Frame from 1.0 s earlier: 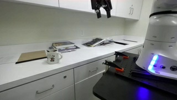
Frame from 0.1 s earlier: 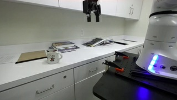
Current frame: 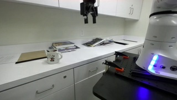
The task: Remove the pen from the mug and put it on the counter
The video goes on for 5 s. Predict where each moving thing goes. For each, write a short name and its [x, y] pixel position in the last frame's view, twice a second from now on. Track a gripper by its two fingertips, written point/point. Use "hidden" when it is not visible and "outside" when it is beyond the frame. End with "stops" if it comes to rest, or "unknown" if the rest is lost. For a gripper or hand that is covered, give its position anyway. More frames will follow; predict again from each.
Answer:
gripper: [93, 24]/[86, 24] [74, 34]/[70, 35] [69, 36]/[65, 39] [69, 36]/[65, 39] [59, 43]/[57, 44] [53, 46]/[52, 47] [51, 48]/[50, 50] [52, 51]/[51, 52] [51, 51]/[51, 52] [52, 49]/[52, 50] [52, 52]/[51, 52]

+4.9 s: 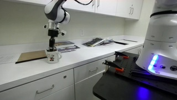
orange and black pen: [52, 56] [52, 56] [51, 55] [50, 52] [50, 45] [53, 40] [66, 44] [76, 48] [77, 49] [77, 51] [76, 53]
gripper: [52, 51]/[51, 52] [52, 53]/[51, 54] [51, 53]/[51, 54] [48, 50]/[48, 51] [42, 41]/[42, 41] [52, 38]/[52, 38] [67, 44]/[68, 44] [76, 48]/[77, 48] [75, 49]/[76, 49] [76, 52]/[77, 52] [73, 52]/[77, 53]

